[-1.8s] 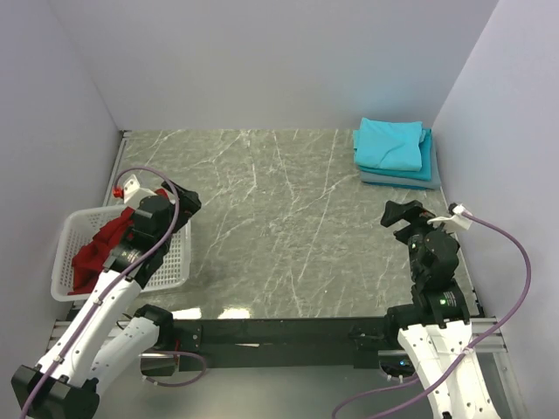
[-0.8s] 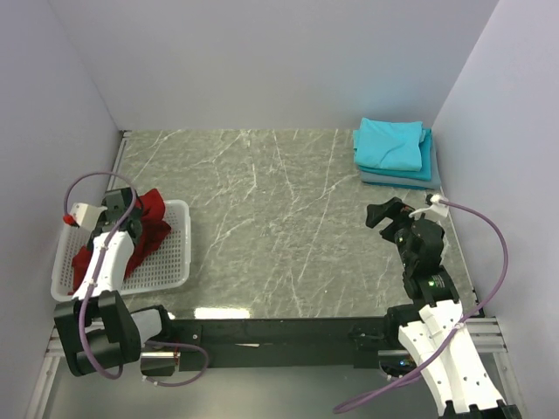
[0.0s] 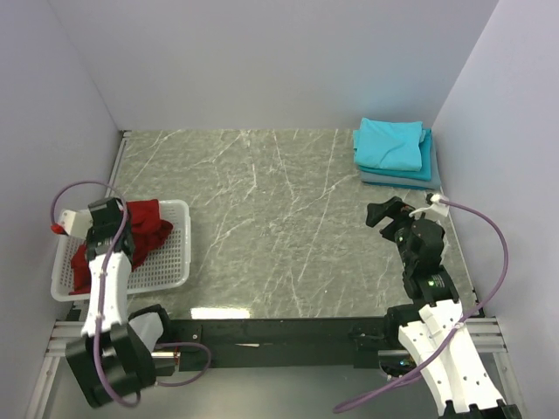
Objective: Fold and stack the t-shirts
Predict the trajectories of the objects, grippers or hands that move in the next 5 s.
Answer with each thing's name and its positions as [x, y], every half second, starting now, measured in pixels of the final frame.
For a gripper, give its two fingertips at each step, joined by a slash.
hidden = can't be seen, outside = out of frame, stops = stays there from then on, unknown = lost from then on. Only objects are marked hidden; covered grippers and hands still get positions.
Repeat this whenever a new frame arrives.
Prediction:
red t-shirt: [121, 243] [158, 186] [210, 138] [291, 144] [304, 212] [302, 222] [302, 222] [302, 222] [301, 220] [293, 212] [300, 174]
robot's left gripper: [117, 230]/[118, 229] [106, 150]/[106, 149] [211, 83]/[211, 83] [279, 81]/[280, 83] [235, 166]/[251, 153] [239, 232]/[260, 225] [248, 269]/[262, 265] [253, 259]/[253, 259] [253, 256]/[253, 256] [237, 202]/[237, 202] [205, 120]/[205, 120]
robot's right gripper: [370, 204]/[394, 216] [372, 204]/[395, 215] [374, 203]/[398, 214] [378, 205]/[402, 217] [375, 209]/[400, 222] [352, 213]/[376, 222] [294, 251]/[317, 249] [281, 270]/[301, 267] [289, 262]/[289, 262] [336, 202]/[336, 202] [407, 130]/[407, 130]

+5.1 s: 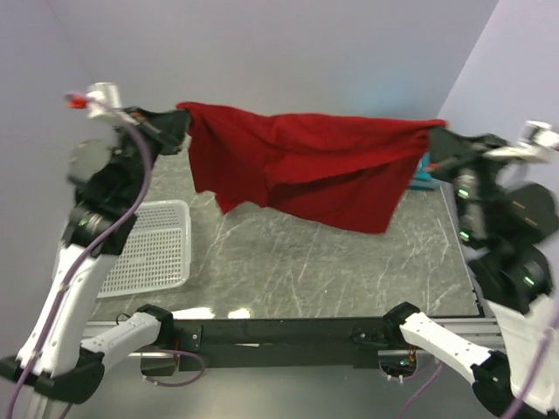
red t-shirt: [306, 162] [301, 197] [295, 241] [293, 256] [292, 254] [290, 250] [302, 236] [309, 227] stops
robot's left gripper: [188, 108]/[188, 108] [135, 107]/[135, 107] [207, 143]/[215, 138] [210, 172]/[232, 159] [234, 237]/[256, 227] [245, 236]/[265, 226] [266, 214]/[284, 203] [276, 199]/[295, 191] [239, 256]/[264, 247] [221, 296]/[248, 283] [225, 283]/[241, 273]
robot's right gripper: [434, 122]/[434, 122] [529, 155]/[529, 155] [424, 156]/[424, 156] [381, 178]/[406, 191] [348, 236]/[371, 247] [348, 235]/[370, 246] [370, 213]/[390, 226] [381, 202]/[401, 216] [384, 214]/[405, 231] stops

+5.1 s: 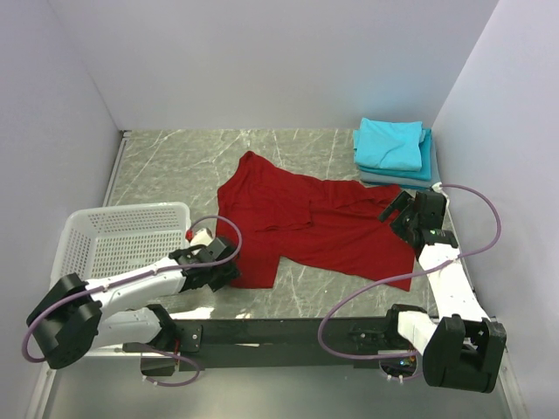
red t-shirt: [309, 227] [310, 226] [310, 225] [310, 225] [310, 224] [310, 223] [303, 203] [289, 215] [279, 236] [302, 248] [303, 256]
robot's left gripper: [226, 281]/[238, 273] [234, 271]/[234, 271] [235, 268]/[235, 268] [231, 262]/[231, 262] [228, 261]/[228, 261] [226, 249]/[226, 249] [214, 182]/[214, 182] [149, 109]/[149, 109] [52, 119]/[52, 119] [206, 99]/[206, 99] [249, 155]/[249, 155]
robot's right gripper: [381, 215]/[402, 232] [382, 223]/[403, 240] [377, 260]/[396, 282] [381, 275]/[395, 297] [390, 269]/[399, 284] [397, 267]/[397, 267] [429, 206]/[429, 206] [478, 186]/[478, 186] [523, 220]/[523, 220] [445, 171]/[445, 171] [395, 194]/[395, 194]

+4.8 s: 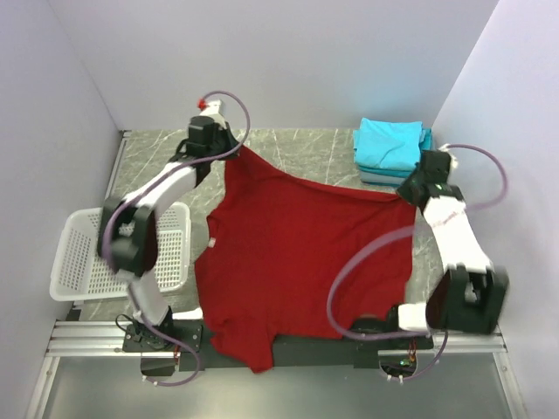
red t-shirt: [301, 260] [305, 248] [306, 252] [306, 259] [306, 263] stops
robot's left gripper: [240, 145]/[240, 145] [252, 151]/[252, 151] [245, 162]/[245, 162] [240, 190]/[240, 190] [234, 240]/[234, 240] [239, 238]/[239, 238] [245, 220]/[245, 220] [245, 216]/[245, 216] [244, 220]/[244, 220] [240, 221]/[240, 221] [235, 247]/[235, 247]
robot's right gripper: [403, 192]/[403, 192] [394, 188]/[394, 188] [397, 187]/[397, 187] [399, 196]/[399, 196] [402, 212]/[402, 212] [380, 213]/[401, 223] [267, 242]/[283, 236] [249, 252]/[261, 247] [258, 247]/[258, 247] [259, 242]/[259, 242] [271, 257]/[271, 257]

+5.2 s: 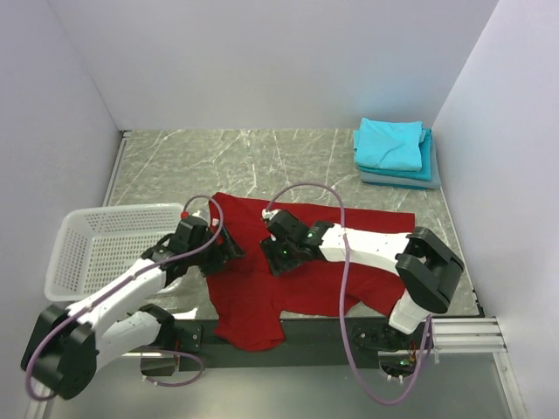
red t-shirt: [306, 264] [306, 264] [305, 264] [304, 263] [301, 261] [299, 261] [297, 256] [300, 246] stops
robot's left gripper: [224, 266]/[244, 253] [230, 237]/[253, 224] [247, 218]/[268, 206] [242, 213]/[261, 200] [236, 210]/[255, 196] [235, 210]/[254, 196] [234, 206]/[252, 192] [239, 195]/[256, 181] [235, 190]/[254, 177] [236, 256]/[261, 249] [220, 313]/[248, 306]
robot's right gripper: [271, 272]/[286, 264] [313, 224]/[338, 227] [379, 227]/[401, 241] [371, 225]/[391, 238] [390, 234]/[410, 248] [369, 218]/[390, 230] [372, 215]/[392, 225] [377, 199]/[397, 207] [382, 191]/[404, 202] [392, 197]/[413, 216] [384, 207]/[405, 225]

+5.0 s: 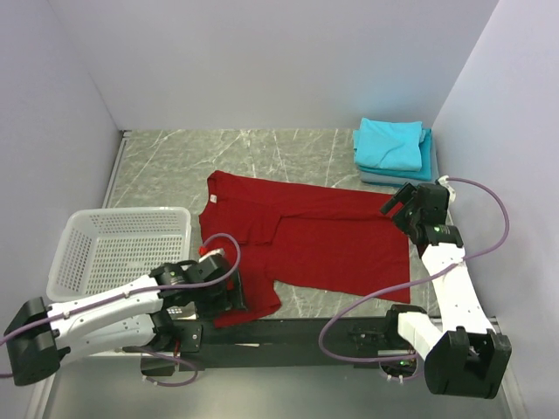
red t-shirt: [301, 244] [301, 244] [301, 244] [302, 243] [303, 240] [303, 239] [303, 236] [304, 230] [304, 223] [303, 219] [303, 216]
robot's left gripper: [219, 315]/[247, 308] [218, 325]/[238, 320] [219, 323]/[222, 323] [227, 309]/[227, 309] [229, 285]/[229, 285] [228, 273]/[228, 273] [229, 263]/[229, 263] [235, 242]/[235, 242] [235, 216]/[235, 216] [240, 194]/[240, 194] [240, 185]/[240, 185]
robot's right gripper: [384, 207]/[405, 226] [384, 212]/[405, 230] [383, 224]/[404, 242] [371, 261]/[390, 281] [367, 280]/[379, 298] [367, 290]/[374, 299] [373, 291]/[373, 291] [373, 266]/[373, 266] [374, 244]/[374, 244] [372, 229]/[372, 229] [373, 221]/[373, 221]

